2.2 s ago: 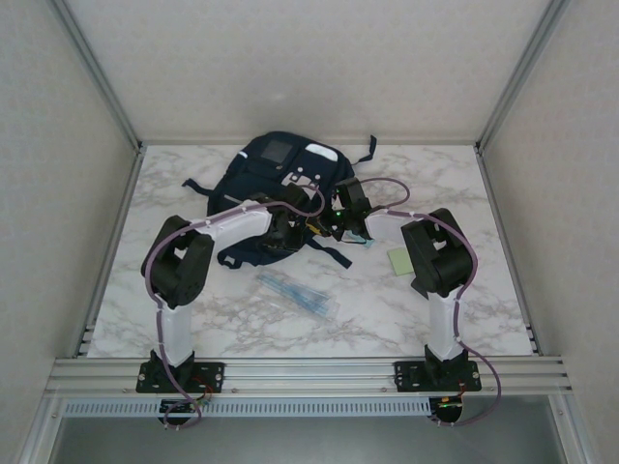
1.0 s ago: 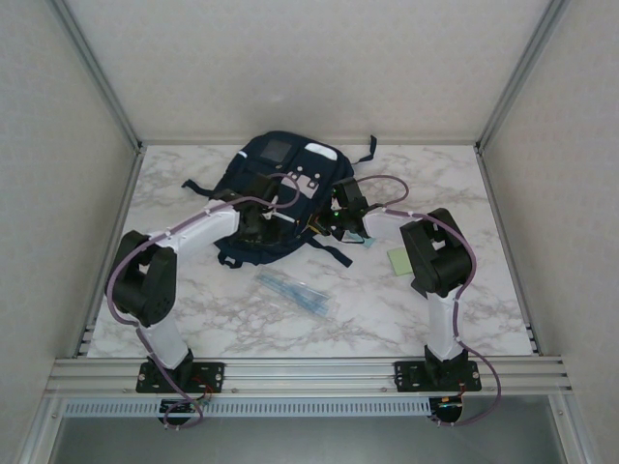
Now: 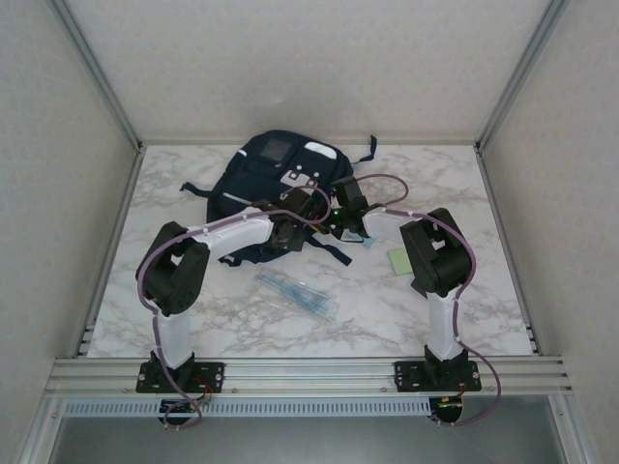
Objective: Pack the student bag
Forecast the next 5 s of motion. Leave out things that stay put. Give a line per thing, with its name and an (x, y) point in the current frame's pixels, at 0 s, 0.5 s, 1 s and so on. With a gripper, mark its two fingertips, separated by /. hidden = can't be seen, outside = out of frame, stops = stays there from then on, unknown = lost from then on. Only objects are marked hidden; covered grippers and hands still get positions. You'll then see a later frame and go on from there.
robot's left gripper: (274, 235)/(290, 239) (286, 237)/(292, 238) (293, 235)/(299, 236) (303, 234)/(313, 235) (294, 230)/(306, 232) (292, 221)/(299, 222) (293, 230)/(299, 232) (293, 231)/(293, 231) (283, 231)/(283, 231) (272, 236)/(272, 236) (281, 228)/(281, 228)
robot's right gripper: (310, 221)/(310, 221) (313, 218)/(313, 218) (316, 216)/(316, 216) (316, 215)/(316, 215) (314, 214)/(314, 214) (313, 215)/(313, 215) (313, 216)/(313, 216) (313, 217)/(313, 217) (308, 217)/(308, 217) (307, 216)/(307, 216) (312, 196)/(320, 203)

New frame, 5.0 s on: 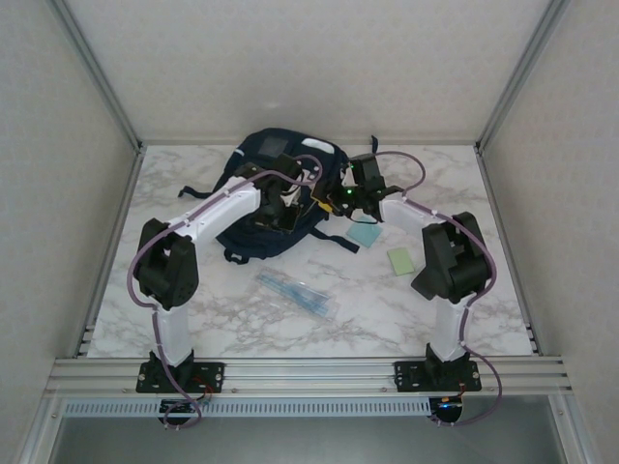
navy backpack: (278, 190) (284, 191) (286, 191) (287, 192) (288, 192) (289, 193) (289, 192) (290, 189) stops
robot's left gripper: (280, 228)/(280, 228) (295, 222)/(295, 222) (252, 231)/(252, 231) (232, 212)/(232, 212) (271, 210)/(271, 210) (261, 217)/(262, 217) (231, 227)/(248, 224) (235, 220)/(257, 218) (247, 204)/(270, 204) (255, 206)/(274, 205) (264, 211)/(288, 210)
robot's right gripper: (312, 196)/(320, 203) (307, 212)/(309, 215) (312, 217)/(312, 217) (325, 204)/(325, 204) (335, 194)/(347, 204) (315, 210)/(329, 220) (306, 207)/(319, 218) (316, 195)/(316, 195) (316, 173)/(316, 173) (319, 160)/(319, 160) (320, 159)/(320, 159)

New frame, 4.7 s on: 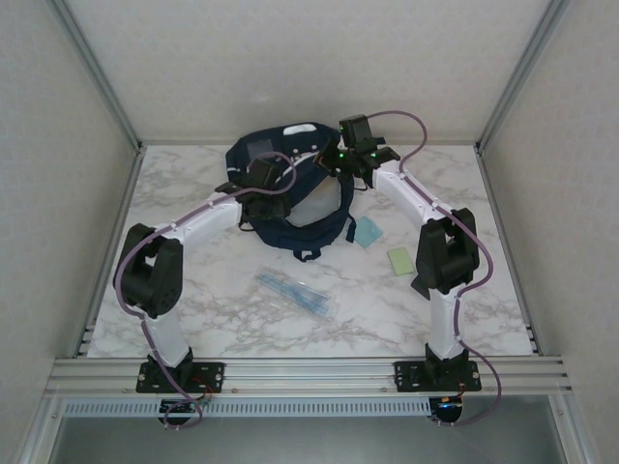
robot's left gripper: (259, 208)/(279, 206) (268, 212)/(295, 211) (265, 219)/(290, 217) (272, 218)/(278, 217) (275, 218)/(275, 218) (281, 214)/(281, 214) (282, 215)/(282, 215) (285, 218)/(285, 218) (281, 221)/(290, 221) (284, 222)/(284, 222) (273, 222)/(273, 222)
robot's right gripper: (319, 160)/(319, 160) (320, 158)/(320, 158) (318, 157)/(318, 157) (318, 158)/(318, 158) (315, 155)/(329, 165) (323, 192)/(337, 206) (303, 178)/(312, 189) (310, 182)/(319, 195) (307, 181)/(307, 182) (307, 183)/(307, 184) (306, 187)/(307, 187)

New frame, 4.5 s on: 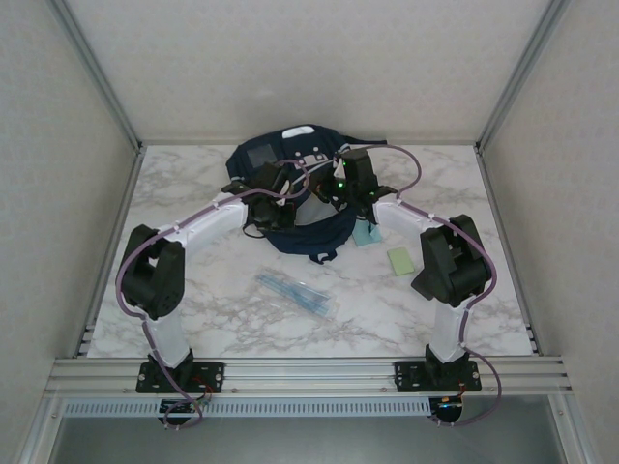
robot's left gripper: (284, 222)/(284, 222) (273, 222)/(273, 222) (270, 231)/(270, 231) (286, 223)/(297, 224) (284, 218)/(297, 217) (293, 219)/(293, 219) (276, 219)/(276, 219) (274, 218)/(274, 218) (263, 221)/(271, 221) (270, 230)/(289, 232) (271, 218)/(293, 219)

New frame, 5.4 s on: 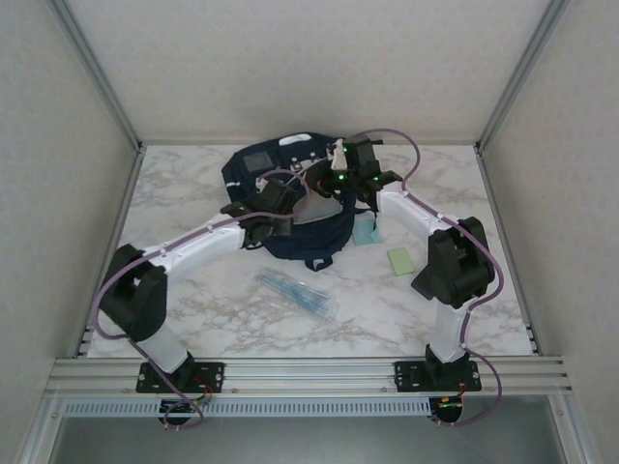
robot's left gripper: (261, 216)/(278, 216) (234, 213)/(253, 212) (270, 222)/(283, 225) (279, 219)/(296, 220) (298, 219)/(302, 218) (287, 220)/(287, 220) (281, 214)/(284, 214) (291, 221)/(301, 221) (290, 221)/(290, 221) (287, 222)/(288, 222) (271, 226)/(271, 226)

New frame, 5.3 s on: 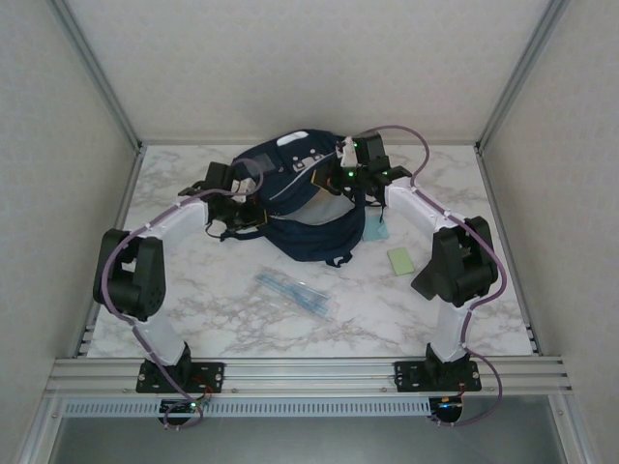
clear plastic pouch with blue contents: (297, 294) (297, 294) (297, 294) (296, 294) (294, 294) (292, 295) (322, 264) (352, 233) (377, 208) (371, 211) (340, 215)
robot's left gripper: (259, 221)/(259, 221) (207, 203)/(230, 195) (195, 219)/(226, 203) (196, 226)/(226, 209) (195, 225)/(226, 209) (193, 224)/(224, 207) (194, 223)/(226, 208) (234, 210)/(267, 210) (285, 202)/(313, 221) (296, 204)/(304, 210) (285, 171)/(286, 172)
robot's right gripper: (314, 180)/(315, 180) (300, 183)/(301, 183) (292, 228)/(319, 230) (297, 305)/(323, 285) (297, 307)/(311, 291) (304, 297)/(307, 294) (299, 290)/(300, 289) (353, 238)/(353, 238) (389, 217)/(389, 217) (387, 221)/(387, 221) (338, 216)/(338, 216)

